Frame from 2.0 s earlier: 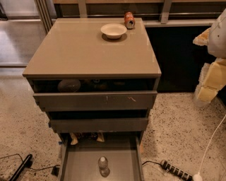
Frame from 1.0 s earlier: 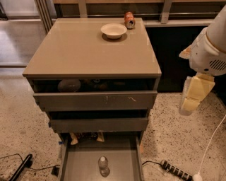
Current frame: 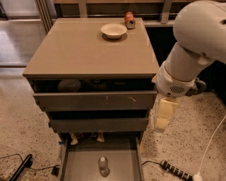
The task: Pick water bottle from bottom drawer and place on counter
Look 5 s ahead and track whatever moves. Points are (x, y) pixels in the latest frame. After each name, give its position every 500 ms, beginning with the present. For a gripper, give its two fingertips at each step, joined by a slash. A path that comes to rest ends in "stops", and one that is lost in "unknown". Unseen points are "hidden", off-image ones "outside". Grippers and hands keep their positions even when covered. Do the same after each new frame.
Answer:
robot gripper: (159, 131)/(153, 80) (154, 140)/(146, 91) (148, 144)/(140, 98) (138, 156)/(131, 111) (130, 171)/(124, 127) (128, 169)/(123, 125) (124, 159)/(120, 117) (123, 152)/(121, 110) (122, 150)/(121, 108) (120, 157)/(117, 118) (117, 164)/(113, 126)

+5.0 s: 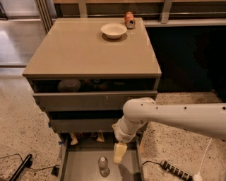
robot gripper: (117, 164)/(113, 126) (116, 163)/(113, 125) (114, 158)/(113, 122) (112, 155)/(114, 119) (111, 151)/(114, 115) (110, 155)/(112, 120) (107, 164)/(108, 128) (106, 168)/(107, 132) (104, 170)/(105, 134) (101, 169)/(104, 135) (99, 169)/(102, 135)

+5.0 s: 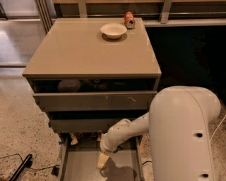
robot gripper: (99, 169)/(102, 135) (98, 172)/(101, 139) (98, 173)/(101, 140) (99, 175)/(101, 142) (99, 175)/(101, 143) (99, 179)/(101, 146) (99, 180)/(101, 147) (100, 173)/(101, 158) (101, 170)/(102, 162) (101, 170)/(103, 162) (102, 170)/(104, 162)

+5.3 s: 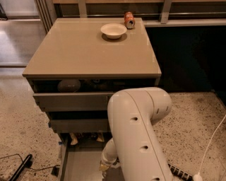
clear plastic water bottle: (105, 167) hidden hidden hidden hidden hidden hidden hidden hidden (163, 123) (174, 121)
robot gripper: (103, 170)/(104, 162) (112, 177)/(114, 169) outside outside outside outside outside outside outside (157, 126)/(164, 118) (168, 123)/(175, 116)

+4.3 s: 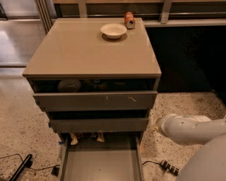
clear plastic water bottle: (160, 124) (171, 121) (185, 119) (195, 117) (193, 114) (197, 102) (200, 97) (200, 96) (195, 94) (174, 85) (168, 83)
robot gripper: (154, 127)/(161, 119) (165, 124)/(171, 117) (178, 121)/(185, 115) (188, 119)/(196, 112) (186, 116)/(194, 110) (188, 105)/(202, 95) (191, 101)/(206, 90) (192, 100)/(207, 89) (186, 98)/(202, 86) (164, 91)/(179, 77) (158, 89)/(172, 74)

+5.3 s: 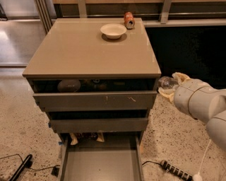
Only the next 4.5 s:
clear plastic water bottle: (168, 83) (170, 73) (177, 62) (186, 52) (196, 34) (184, 39) (160, 49) (145, 59) (143, 58) (122, 47)
robot gripper: (159, 89)/(173, 75) (159, 76)/(174, 62) (166, 65)/(181, 51) (175, 54)/(193, 40) (184, 36)/(204, 22) (173, 41)/(192, 26) (149, 54)/(165, 37) (136, 64)/(150, 47) (134, 63)/(148, 46) (112, 52)/(126, 34)

